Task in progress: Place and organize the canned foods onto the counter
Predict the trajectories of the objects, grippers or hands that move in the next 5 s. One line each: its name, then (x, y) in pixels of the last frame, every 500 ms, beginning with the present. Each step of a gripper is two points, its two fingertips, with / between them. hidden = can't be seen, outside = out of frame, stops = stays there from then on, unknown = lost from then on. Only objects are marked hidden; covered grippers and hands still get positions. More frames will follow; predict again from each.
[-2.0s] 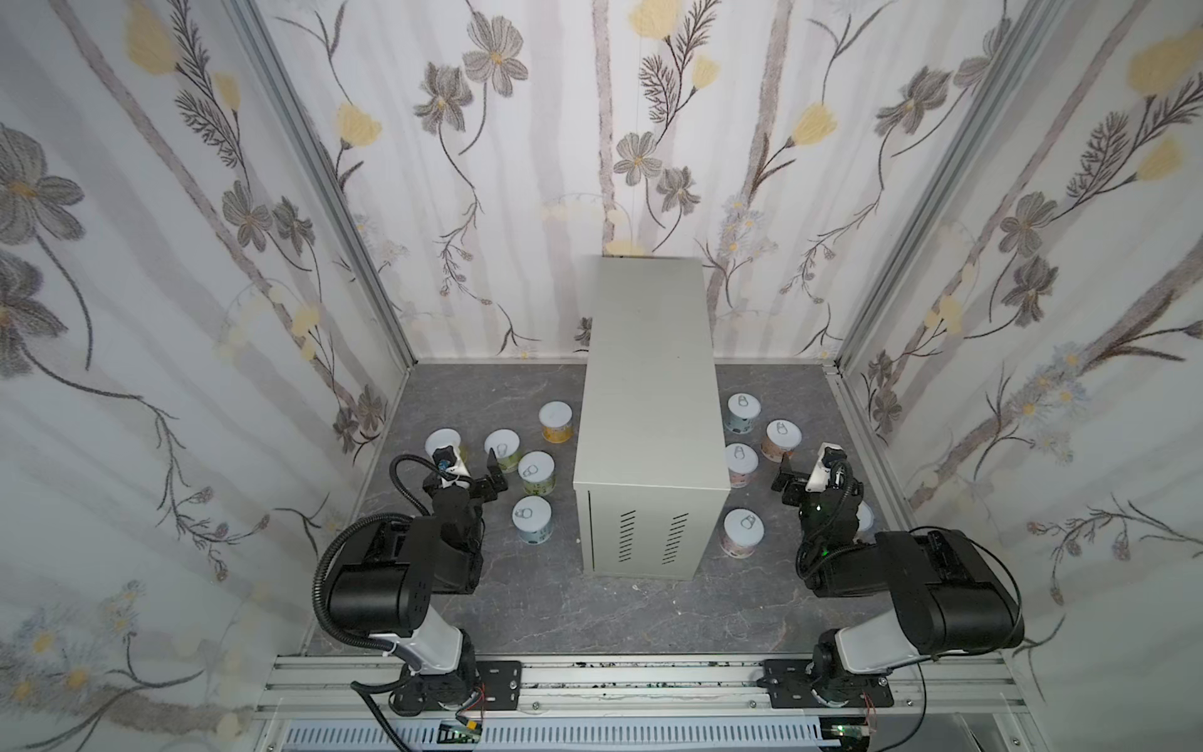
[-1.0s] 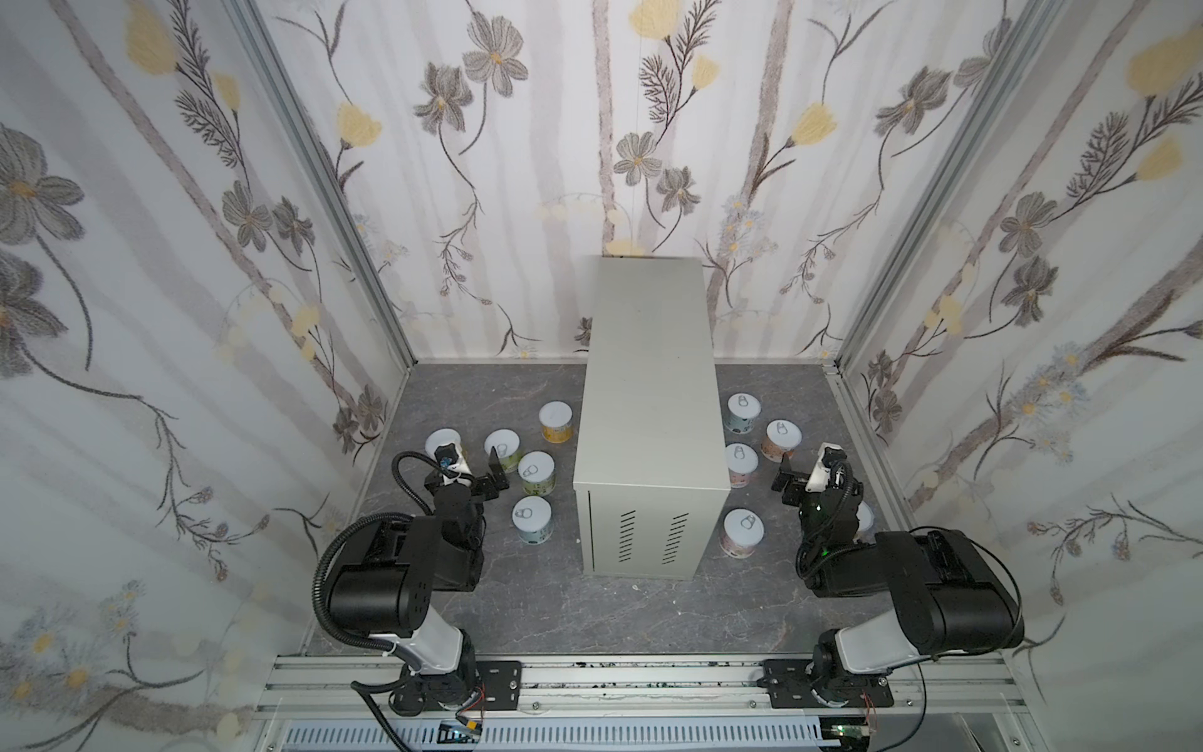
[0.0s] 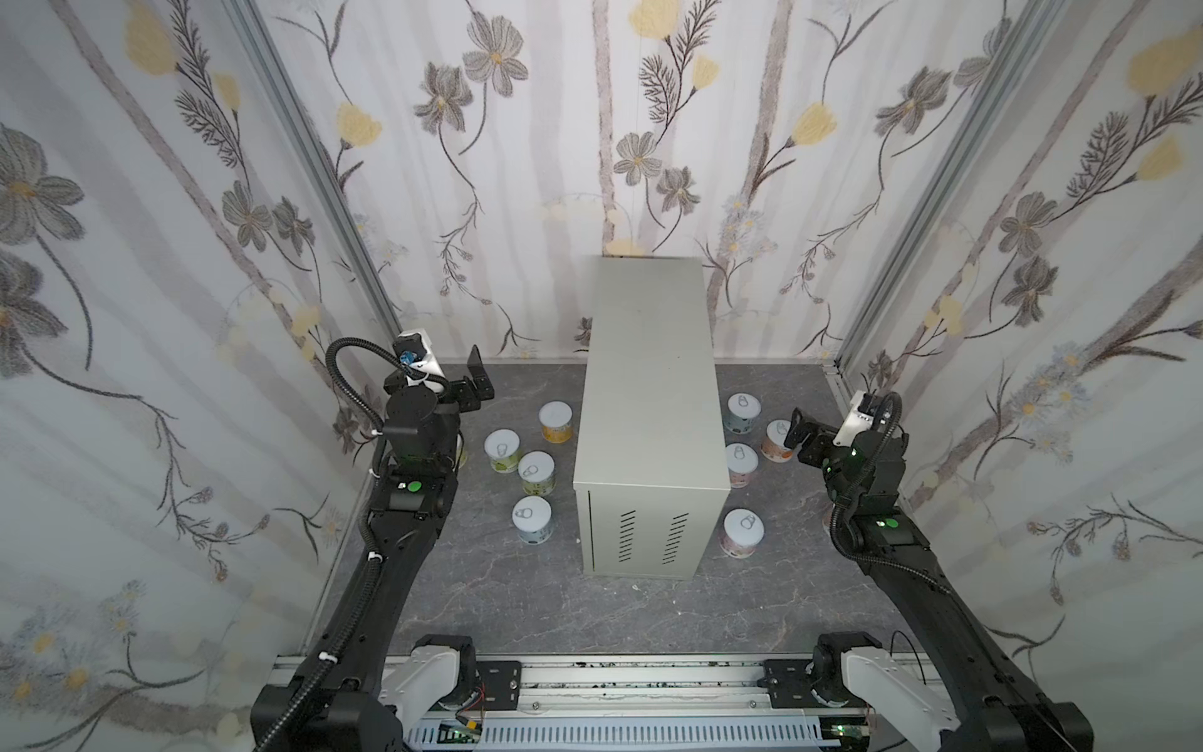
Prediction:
pink-label can: (741, 534) (741, 534) (741, 534) (741, 534) (741, 534) (750, 513) (778, 444) hidden hidden hidden (690, 285)
robot's left gripper: (416, 361)/(474, 350) (450, 416)/(505, 413) (467, 457)/(520, 456) (473, 462)/(524, 461) (477, 465)/(528, 465) (479, 465)/(530, 466) (481, 459)/(531, 460) (480, 453)/(531, 456) (479, 454)/(530, 457) (478, 456)/(529, 459) (470, 441)/(524, 446)
robot's right gripper: (795, 409)/(843, 425) (760, 480)/(804, 497) (735, 522)/(778, 537) (720, 524)/(764, 533) (720, 530)/(761, 534) (726, 522)/(759, 525) (768, 422)/(806, 428) (775, 308)/(815, 308) (749, 271)/(787, 268) (695, 279)/(729, 270) (678, 289)/(709, 276)

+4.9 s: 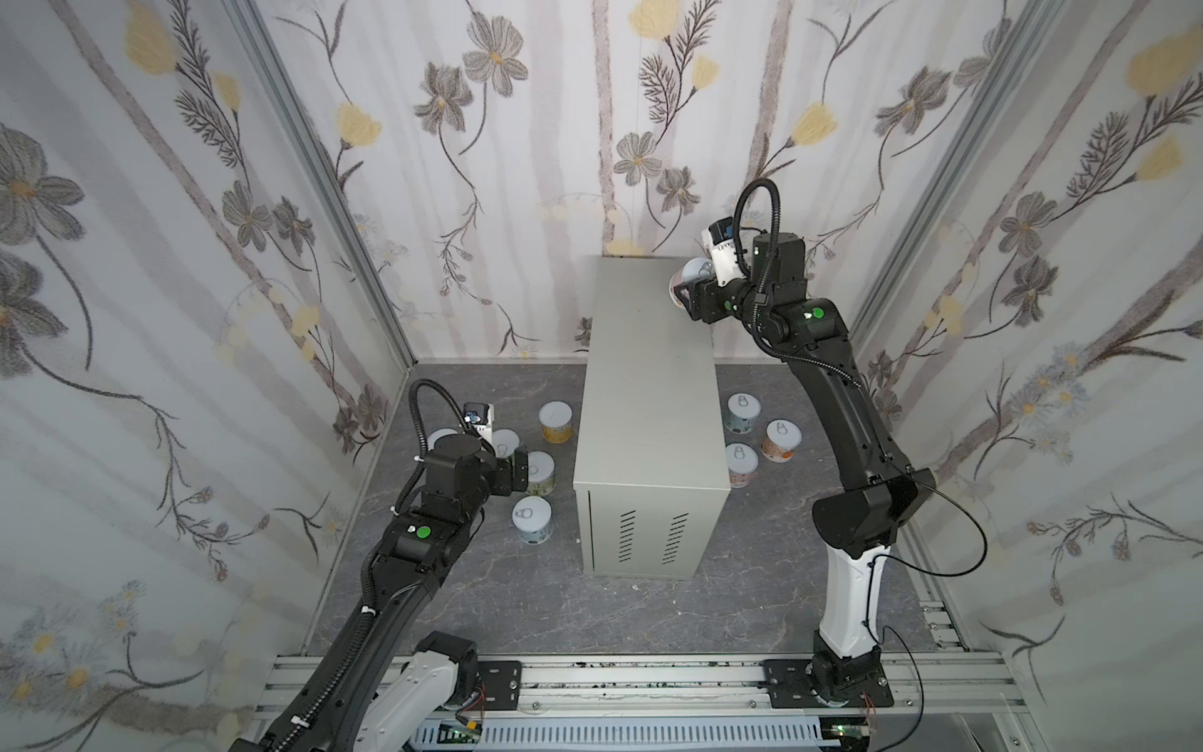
pink-label can: (692, 284) (680, 291) (686, 286) (677, 300) (672, 311) (669, 314) (667, 316) (664, 316) (664, 319) (664, 314) (676, 289)
robot's left gripper: (472, 445)/(525, 450) (466, 335)/(528, 348) (573, 307)/(621, 346) (642, 305)/(680, 353) (650, 311)/(688, 355) (645, 309)/(686, 348) (649, 316)/(684, 348) (647, 319)/(683, 348) (647, 320)/(685, 351) (617, 321)/(659, 356) (553, 344)/(602, 376)
robot's right gripper: (680, 287)/(712, 275) (666, 296)/(697, 282) (673, 288)/(705, 277) (657, 312)/(688, 300) (653, 323)/(684, 309) (649, 329)/(680, 315) (647, 327)/(677, 314) (643, 324)/(674, 310) (642, 323)/(673, 310) (647, 317)/(680, 303) (661, 287)/(695, 279)

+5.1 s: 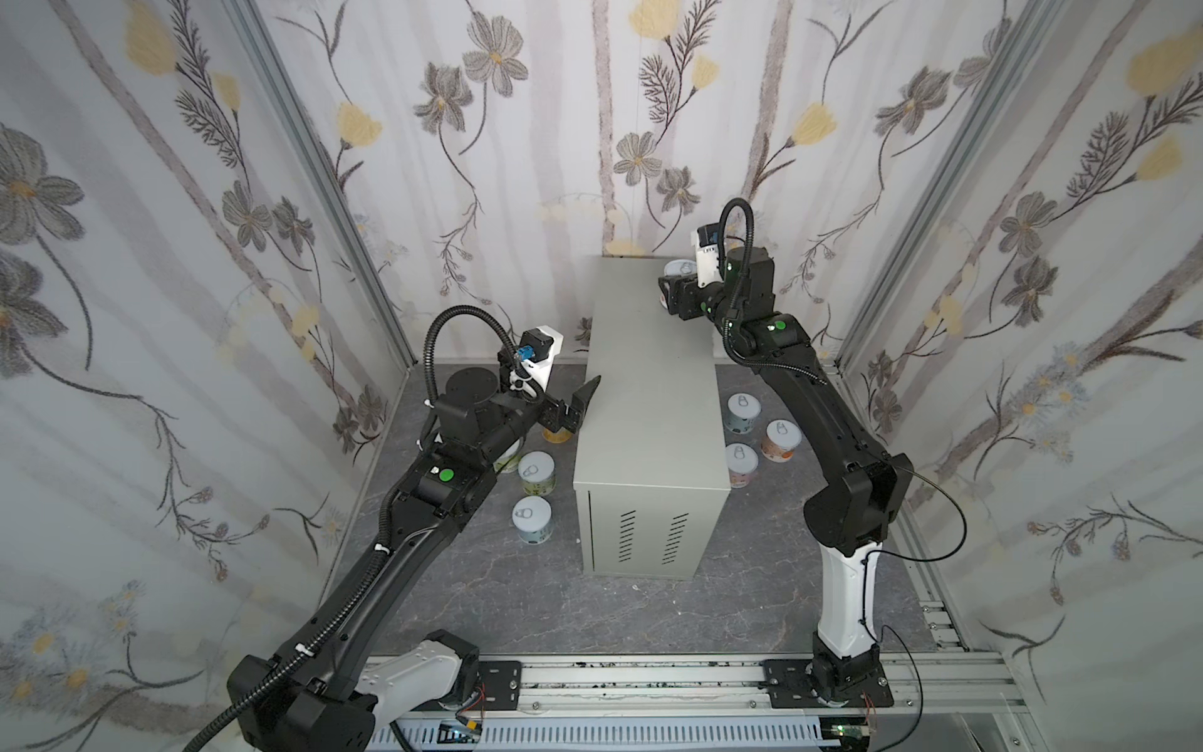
robot's left gripper: (548, 346)/(598, 378) (543, 361)/(593, 389) (542, 357)/(592, 384) (533, 374)/(583, 400) (523, 387)/(574, 411) (515, 401)/(566, 423) (496, 459)/(546, 463) (496, 509)/(544, 500) (501, 521)/(548, 511) (514, 520)/(560, 514) (514, 522)/(556, 517)
robot's right gripper: (663, 281)/(696, 274) (660, 270)/(692, 263) (657, 269)/(689, 262) (656, 270)/(688, 262) (653, 281)/(691, 271) (648, 284)/(691, 271) (659, 305)/(701, 292) (690, 336)/(734, 319) (702, 394)/(739, 378) (710, 414)/(747, 397) (711, 418)/(747, 401)

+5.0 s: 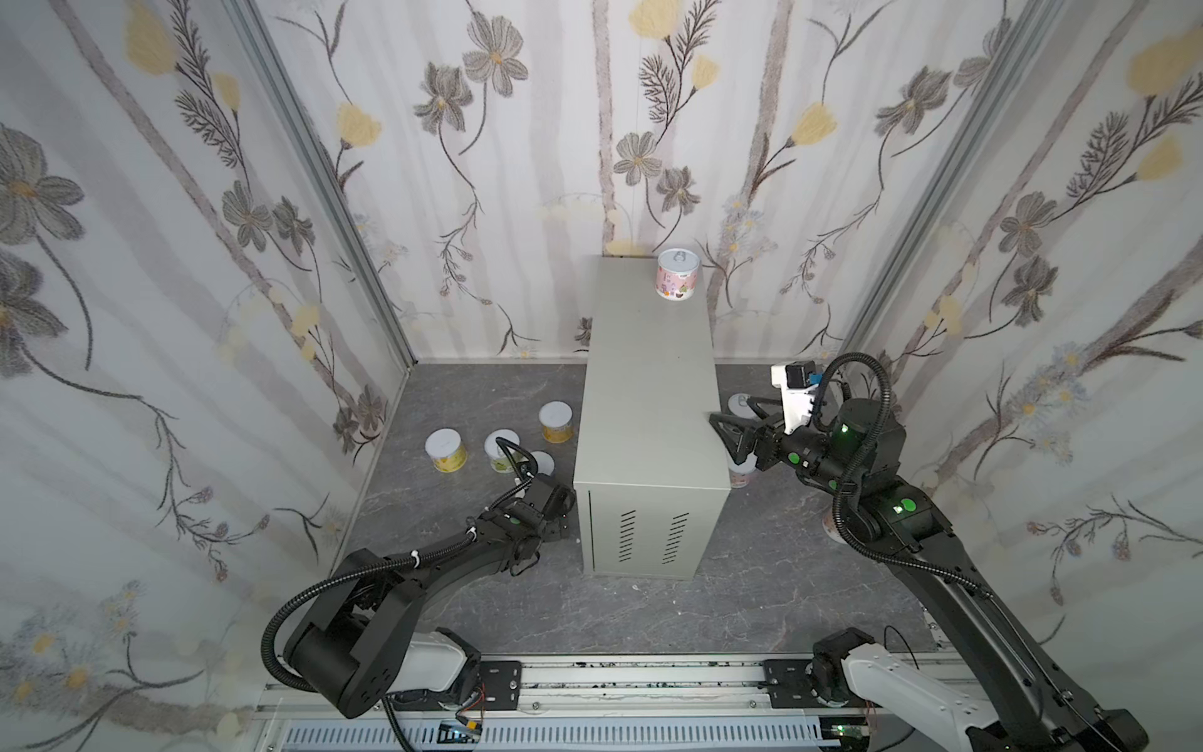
light blue-label can: hidden hidden hidden (532, 353) (562, 359) (613, 368) (630, 378) stops
robot's left gripper: (514, 522)/(556, 517) (514, 523)/(548, 518) (493, 454)/(531, 447) (501, 364)/(544, 365) (544, 337)/(585, 348) (600, 362)/(636, 382) (622, 373)/(656, 396) (624, 370)/(658, 393) (613, 374)/(656, 403) (592, 384)/(642, 413) (591, 376)/(642, 402)
robot's right gripper: (711, 418)/(747, 401) (718, 416)/(756, 398) (721, 391)/(759, 369) (698, 394)/(730, 352) (655, 453)/(674, 392) (641, 454)/(661, 393) (633, 448)/(657, 393) (632, 443)/(659, 390) (637, 442)/(664, 389) (660, 436)/(691, 386) (715, 415)/(752, 380)

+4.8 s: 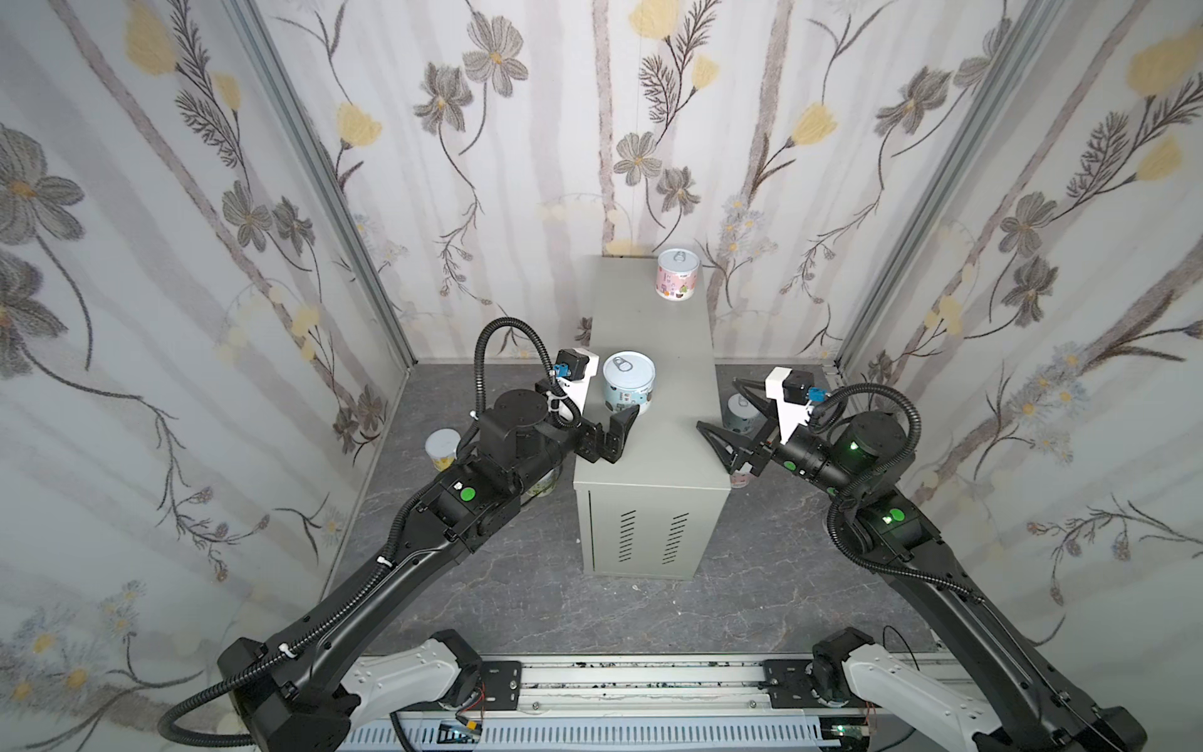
light blue-label can: (630, 382) (630, 382) (634, 366) (633, 341) (624, 306) (632, 291) (633, 284) stops
robot's left gripper: (587, 382)/(637, 409) (601, 372)/(647, 396) (611, 365)/(649, 384) (614, 333)/(649, 348) (608, 299)/(641, 311) (615, 284)/(646, 296) (616, 276)/(647, 288) (616, 276)/(650, 288) (613, 271)/(652, 286) (610, 274)/(654, 292) (611, 281)/(649, 299)
robot's right gripper: (698, 424)/(732, 384) (729, 409)/(769, 379) (732, 402)/(773, 376) (733, 372)/(775, 349) (724, 334)/(766, 313) (709, 307)/(747, 282) (695, 297)/(726, 271) (685, 293)/(713, 267) (682, 291)/(709, 266) (679, 292)/(704, 268) (675, 290)/(698, 266)

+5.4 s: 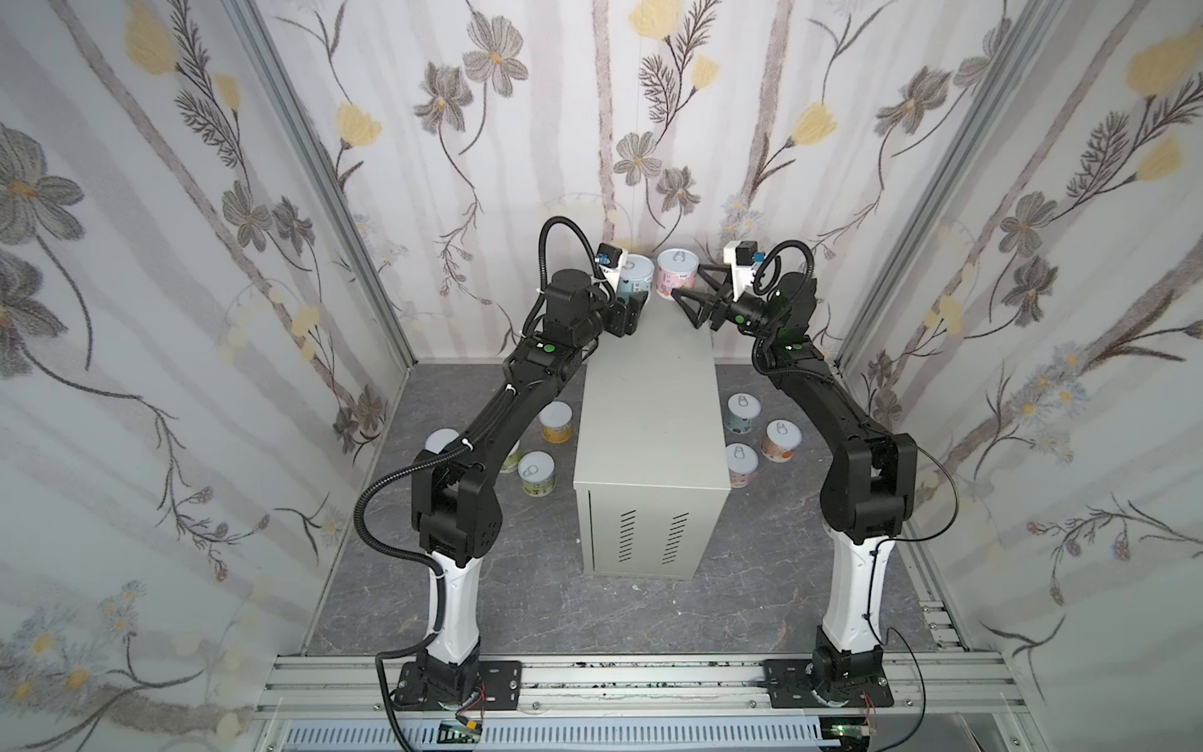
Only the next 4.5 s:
robot's left gripper: (612, 280)/(645, 295) (614, 276)/(646, 290) (617, 274)/(648, 288) (618, 272)/(649, 287) (617, 272)/(650, 286) (616, 270)/(651, 286) (610, 269)/(653, 288) (592, 262)/(639, 284) (530, 270)/(584, 288) (513, 289)/(568, 306)
robot's right gripper: (674, 290)/(697, 267) (674, 290)/(696, 268) (674, 290)/(696, 268) (675, 290)/(695, 268) (675, 290)/(695, 269) (674, 290)/(695, 268) (675, 291)/(699, 267) (699, 286)/(726, 266) (774, 350)/(820, 355) (806, 444)/(852, 469)

